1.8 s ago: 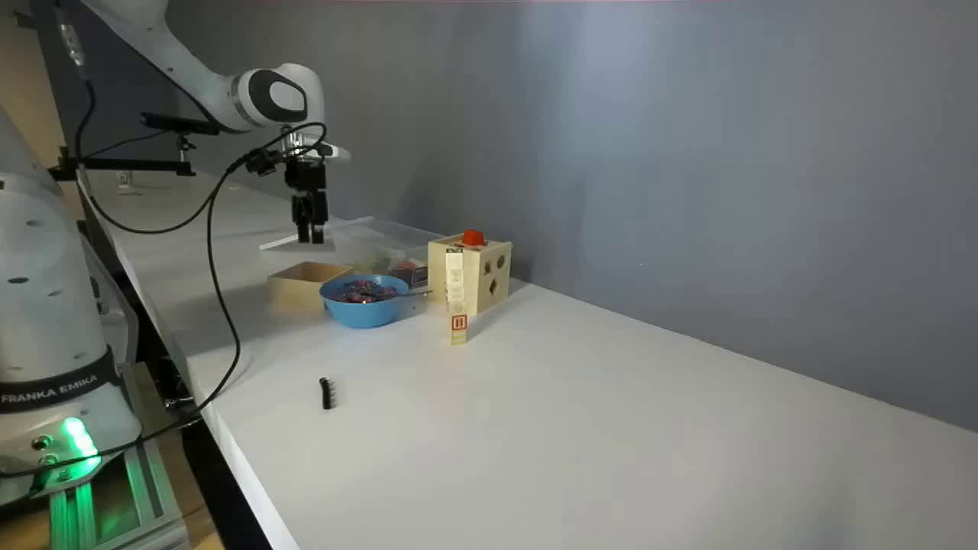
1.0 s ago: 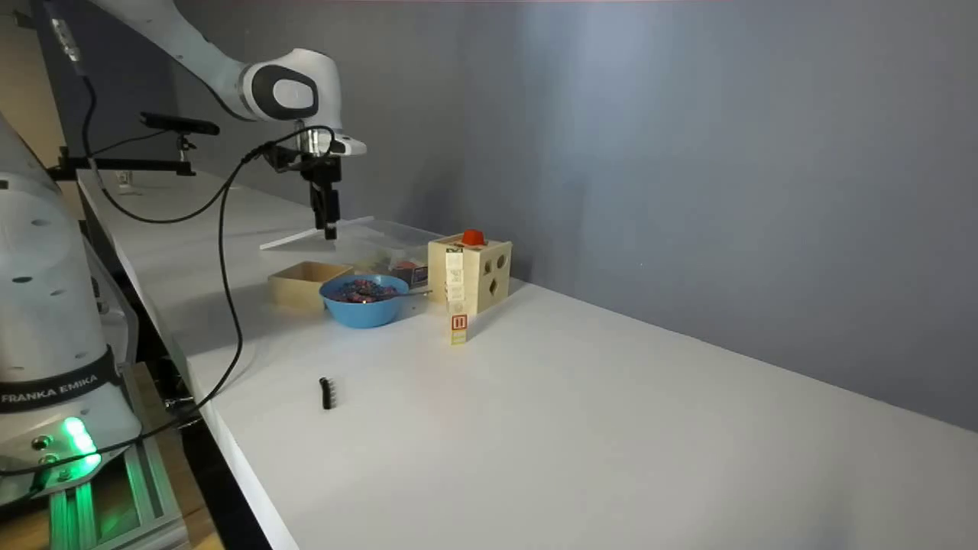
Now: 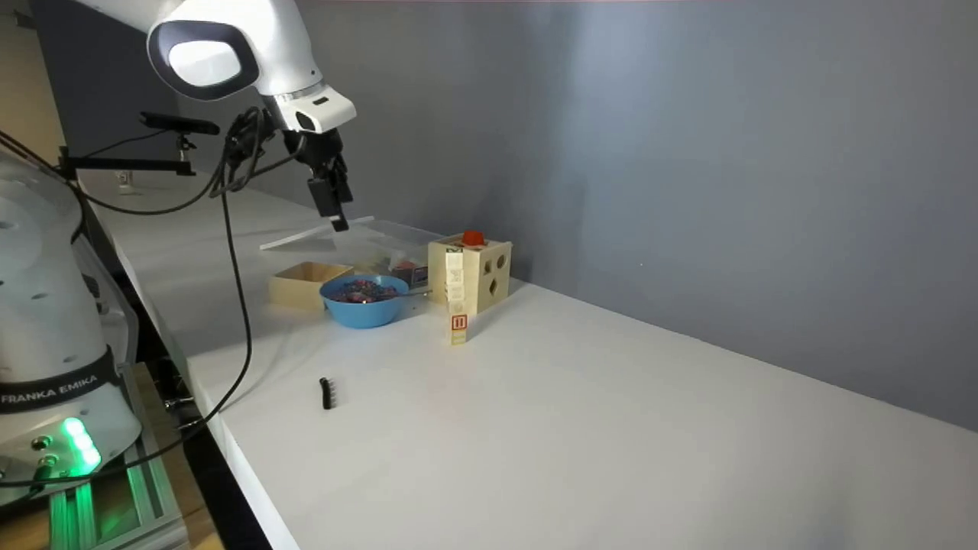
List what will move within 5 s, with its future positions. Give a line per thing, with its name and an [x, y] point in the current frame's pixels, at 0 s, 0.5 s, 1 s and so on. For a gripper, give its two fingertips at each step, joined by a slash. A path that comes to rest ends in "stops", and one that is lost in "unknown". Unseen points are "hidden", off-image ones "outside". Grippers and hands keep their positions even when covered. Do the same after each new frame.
gripper: [343, 229]/[349, 203] [346, 234]/[354, 206] [359, 255]/[366, 218] [367, 294]/[376, 253] [379, 307]/[390, 268] [388, 315]/[396, 273] [407, 317]/[416, 275] [417, 318]/[424, 282] [425, 306]/[427, 290] [426, 297]/[427, 295] [420, 284]/[420, 282]

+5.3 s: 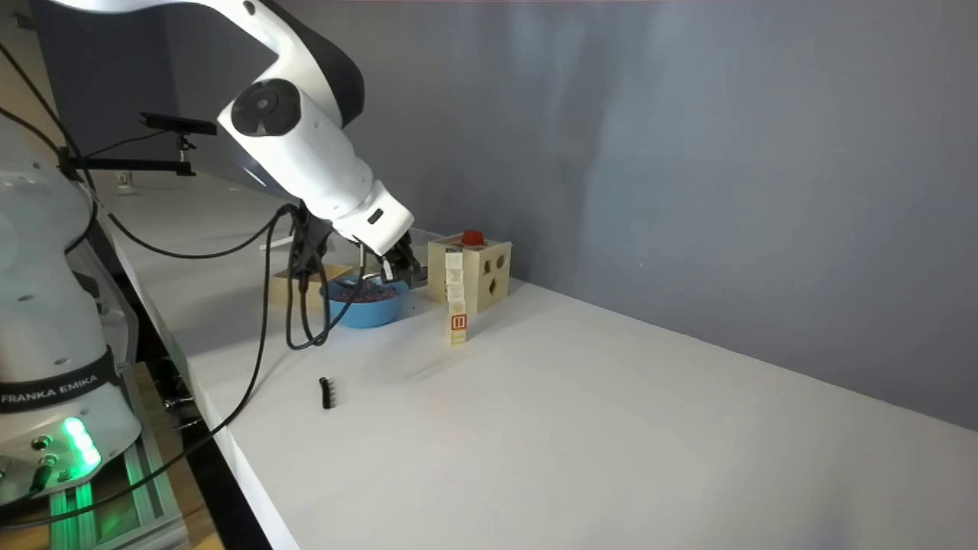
metal spoon: [393, 286] [397, 275] [402, 277] [407, 280] [421, 281] [461, 271] [438, 295] [421, 290] [422, 263] [401, 260] [381, 252]
wooden letter block: [454, 260] [454, 260] [454, 260] [454, 260] [461, 265] [513, 305] [573, 318] [599, 318] stops
wooden letter block: [454, 277] [454, 277] [454, 277] [454, 277] [460, 280] [502, 304] [545, 305] [562, 301] stops
wooden letter block: [455, 292] [455, 292] [455, 292] [455, 292] [460, 295] [494, 317] [518, 325] stops
wooden letter block: [457, 306] [457, 306] [457, 306] [457, 306] [460, 308] [483, 322] [500, 331] stops
gripper: [414, 273]/[414, 271] [426, 259]/[426, 256] [431, 267]/[432, 265] [430, 270]/[431, 267] [439, 277]/[440, 274] [485, 253]/[486, 250] [455, 304]/[456, 302] [454, 277]/[454, 275] [453, 236]/[453, 234] [430, 219]/[429, 218] [413, 223]/[413, 221]

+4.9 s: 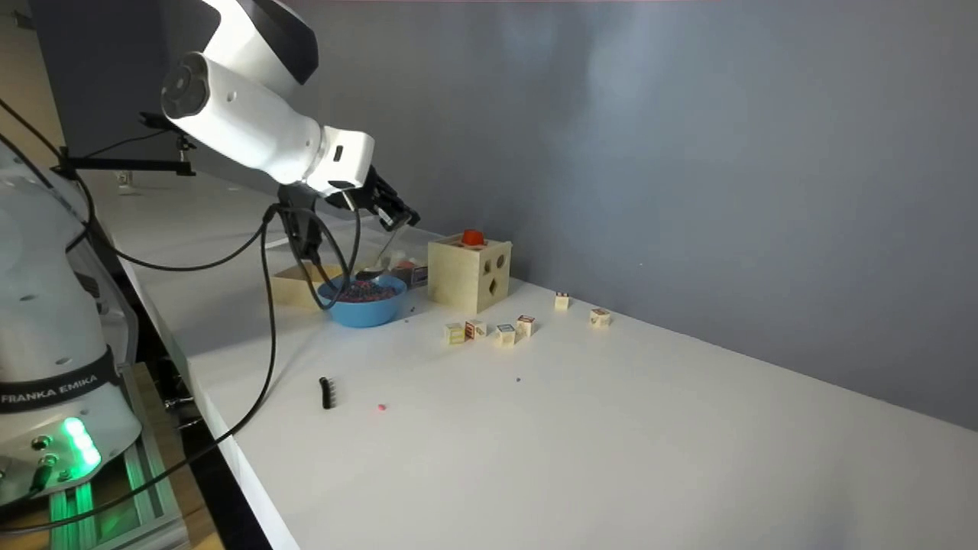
metal spoon: [382, 254] [379, 248] [381, 250] [388, 257] [387, 264] [382, 270] [377, 273] [372, 277] hidden hidden hidden
gripper: [415, 221]/[414, 220] [408, 212]/[407, 211] [404, 209]/[402, 209] [408, 211]/[406, 211] [405, 225]/[403, 224] [405, 230]/[403, 230] [400, 232]/[399, 231] [397, 245]/[395, 243] [395, 254]/[394, 253] [398, 257]/[397, 255] [400, 248]/[399, 247]

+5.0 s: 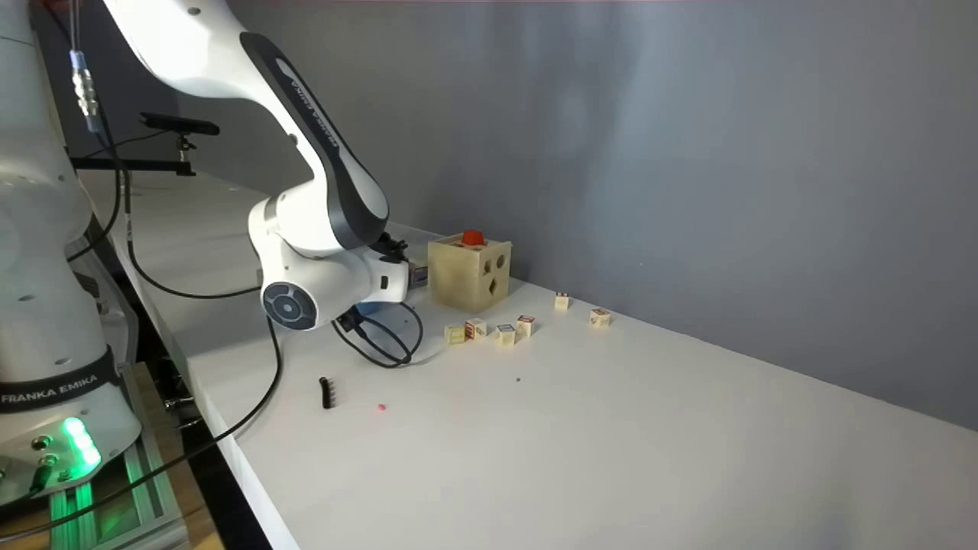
metal spoon: hidden hidden hidden hidden hidden [362, 244] [370, 258] [366, 268] [361, 277] hidden hidden
gripper: [400, 248]/[399, 247] [395, 245]/[394, 243] [385, 230]/[383, 228] [364, 207]/[362, 206] [353, 190]/[351, 190] [376, 203]/[374, 202] [389, 224]/[387, 223] [390, 237]/[388, 236] [388, 250]/[387, 249] [385, 256]/[384, 255] [386, 262]/[385, 261]

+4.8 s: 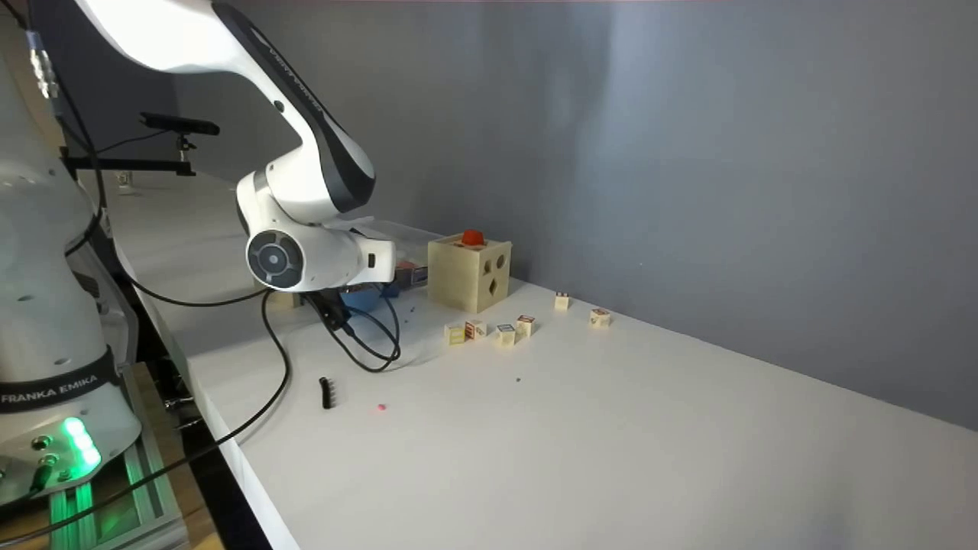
gripper: [385, 260]/[384, 258] [386, 264]/[385, 262] [386, 259]/[385, 257] [389, 252]/[387, 250] [391, 243]/[390, 242] [392, 233]/[391, 231] [383, 210]/[381, 209] [356, 187]/[354, 186] [342, 181]/[340, 181] [362, 194]/[360, 193] [369, 203]/[368, 202]

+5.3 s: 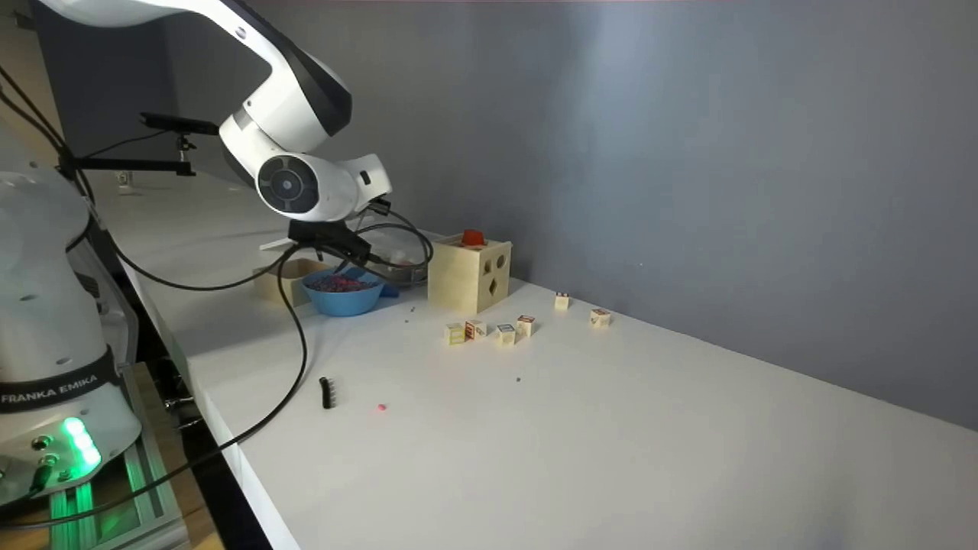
metal spoon: [353, 247] [352, 253] [358, 260] [361, 264] [359, 264] [360, 263] [374, 257] [367, 238] [359, 220] [353, 228] [356, 228]
gripper: [369, 202]/[367, 202] [367, 205]/[365, 204] [377, 229]/[375, 228] [380, 221]/[379, 220] [373, 214]/[372, 213] [376, 220]/[374, 219] [389, 211]/[387, 211] [387, 184]/[385, 184] [368, 170]/[366, 169] [364, 179]/[362, 179] [366, 179]/[364, 179]

